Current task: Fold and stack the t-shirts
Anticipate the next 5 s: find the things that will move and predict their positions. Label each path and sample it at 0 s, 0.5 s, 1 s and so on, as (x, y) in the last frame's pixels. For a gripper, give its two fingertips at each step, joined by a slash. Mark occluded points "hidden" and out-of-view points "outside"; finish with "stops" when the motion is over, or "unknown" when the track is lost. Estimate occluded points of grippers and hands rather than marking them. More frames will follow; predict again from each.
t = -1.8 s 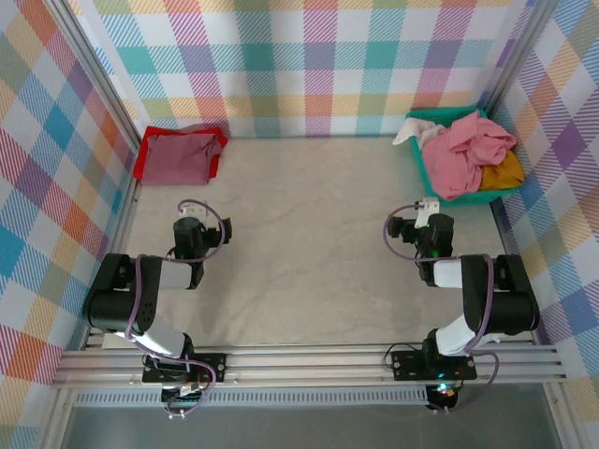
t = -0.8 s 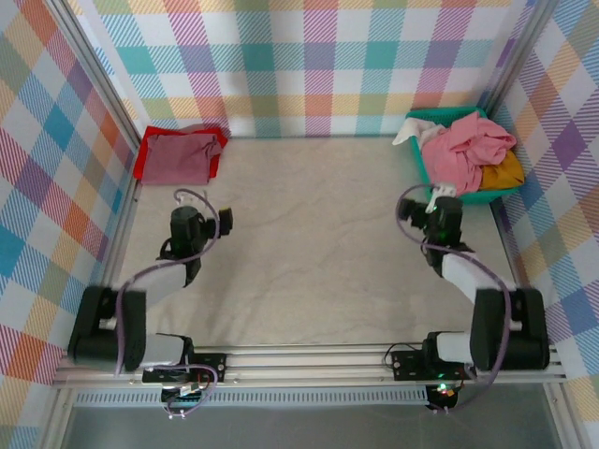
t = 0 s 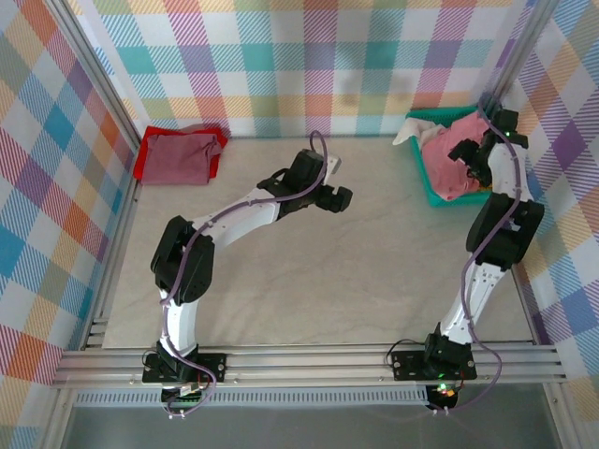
pink t-shirt: (463, 152) (462, 151) (468, 143) (455, 130) (365, 126) (283, 247) (283, 247) (284, 247) (278, 244) (279, 231) (312, 196)
robot's left gripper: (317, 182)/(344, 194) (310, 192)/(337, 203) (291, 182)/(322, 192) (287, 183)/(317, 191) (274, 164)/(306, 174) (252, 204)/(280, 210) (248, 249)/(275, 252) (241, 276)/(264, 274) (253, 265)/(253, 265) (219, 238)/(219, 238) (197, 188)/(197, 188)
robot's right gripper: (454, 159)/(476, 177) (447, 168)/(449, 170) (466, 125)/(466, 125) (449, 107)/(449, 107) (386, 55)/(386, 55) (345, 154)/(358, 157) (330, 183)/(348, 184) (291, 193)/(308, 186) (303, 202)/(303, 202) (337, 167)/(337, 167) (392, 151)/(392, 151)

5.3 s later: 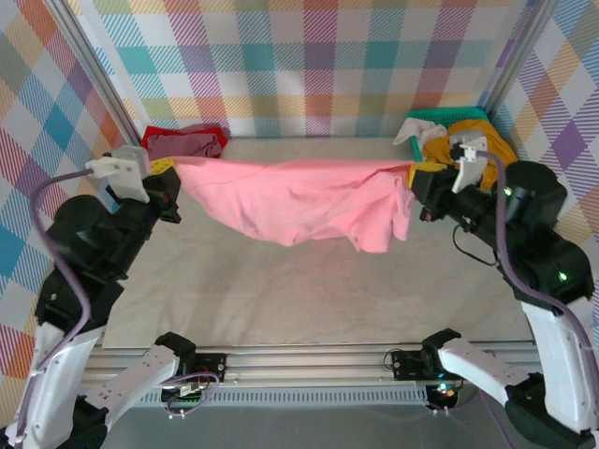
pink t-shirt: (299, 198) (307, 211) (305, 235) (304, 239) (298, 238) (292, 236) (296, 233) (298, 232) (298, 232) (298, 232) (293, 236)
robot's left gripper: (172, 160)/(172, 160) (192, 105)/(193, 105) (225, 153)/(245, 156) (230, 263)/(248, 259) (223, 256)/(235, 249) (187, 255)/(199, 247) (187, 251)/(201, 242) (205, 262)/(223, 251) (235, 301)/(253, 291) (253, 299)/(256, 297) (224, 299)/(224, 298)
robot's right gripper: (413, 166)/(413, 166) (399, 128)/(401, 128) (358, 161)/(380, 164) (366, 220)/(384, 221) (366, 230)/(369, 230) (364, 205)/(364, 205) (400, 151)/(400, 151) (376, 152)/(392, 153) (386, 238)/(407, 247) (386, 263)/(395, 270) (406, 261)/(406, 261)

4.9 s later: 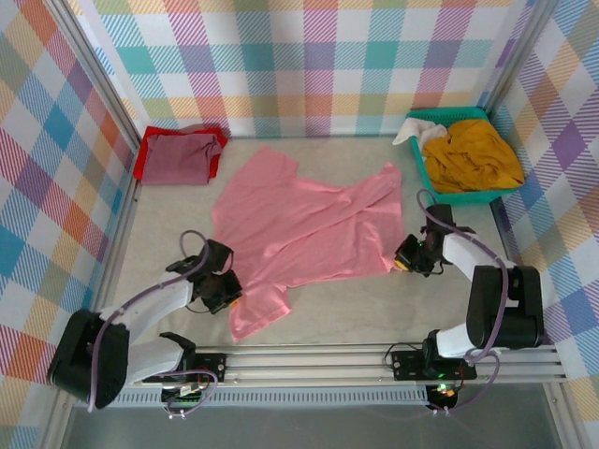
pink t-shirt: (294, 236) (292, 239) (292, 239) (292, 236) (291, 230) (288, 224) (288, 224) (292, 222) (301, 217) stops
robot's left gripper: (236, 297)/(236, 297) (217, 299)/(226, 293) (245, 196)/(245, 196) (268, 175)/(268, 175) (248, 160)/(248, 160) (246, 151)/(247, 151) (256, 185)/(256, 185) (264, 177)/(265, 177) (282, 165)/(282, 165) (264, 173)/(272, 169) (218, 247)/(231, 241)
robot's right gripper: (398, 262)/(398, 262) (409, 258)/(416, 264) (389, 192)/(389, 192) (385, 192)/(385, 192) (383, 197)/(390, 201) (378, 183)/(379, 183) (370, 191)/(370, 191) (375, 188)/(375, 188) (392, 182)/(392, 182) (384, 166)/(393, 171) (370, 226)/(384, 231)

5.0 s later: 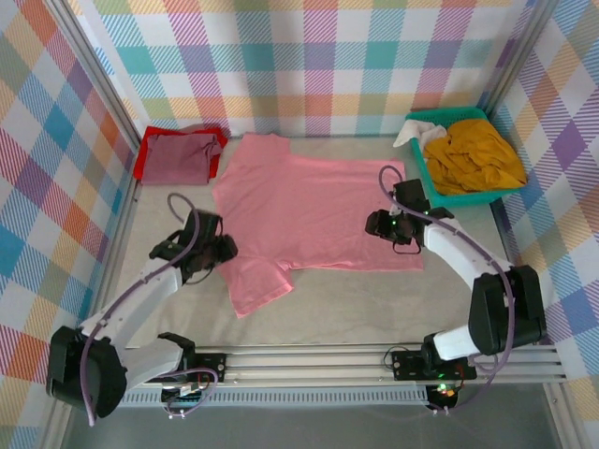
robot's left gripper: (218, 253)/(230, 247) (226, 308)/(239, 300) (239, 313)/(247, 308) (234, 304)/(234, 304) (231, 301)/(231, 301) (231, 302)/(231, 302) (231, 303)/(231, 303) (231, 301)/(231, 301) (233, 293)/(233, 293) (232, 292)/(232, 292) (224, 298)/(224, 298)
robot's right gripper: (369, 227)/(383, 231) (366, 230)/(383, 234) (363, 230)/(380, 234) (399, 234)/(418, 246) (413, 258)/(426, 272) (416, 262)/(424, 272) (414, 260)/(421, 269) (413, 257)/(415, 260) (415, 249)/(415, 249) (415, 260)/(415, 260) (415, 276)/(415, 276)

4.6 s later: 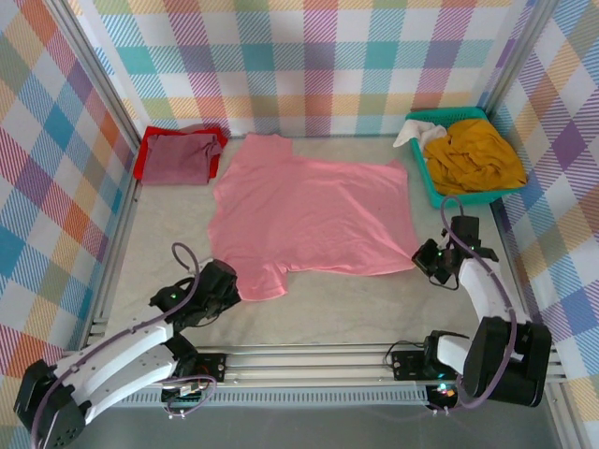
pink t-shirt: (300, 220) (303, 220) (305, 218) (308, 208) stops
robot's left gripper: (232, 292)/(232, 292) (224, 298)/(224, 298) (234, 254)/(234, 254) (239, 213)/(239, 212) (240, 194)/(240, 194) (242, 176)/(245, 175) (235, 174)/(249, 171) (261, 217)/(273, 214) (268, 217)/(269, 216) (279, 197)/(283, 195) (265, 216)/(276, 213)
robot's right gripper: (415, 261)/(415, 261) (415, 276)/(415, 276) (418, 262)/(418, 262) (419, 247)/(419, 247) (419, 243)/(419, 243) (416, 227)/(422, 234) (413, 201)/(422, 209) (385, 225)/(395, 230) (383, 224)/(393, 229) (383, 224)/(394, 230) (376, 224)/(387, 229)

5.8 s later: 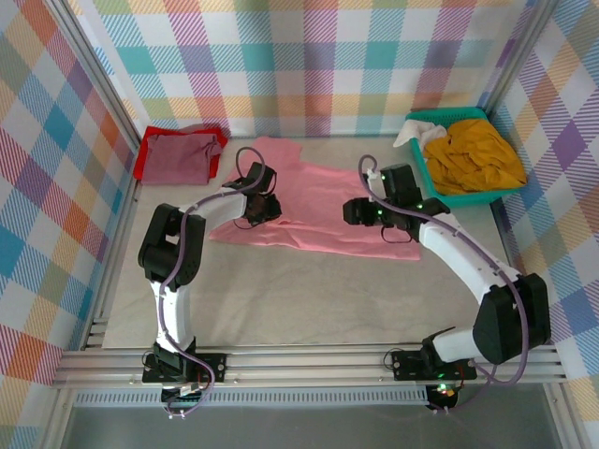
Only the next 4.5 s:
robot's left gripper: (271, 216)/(274, 215) (269, 217)/(276, 215) (264, 217)/(271, 215) (268, 216)/(268, 216) (283, 186)/(283, 186) (264, 209)/(275, 207) (266, 216)/(277, 213) (270, 220)/(277, 218) (274, 203)/(275, 203) (285, 186)/(293, 187)

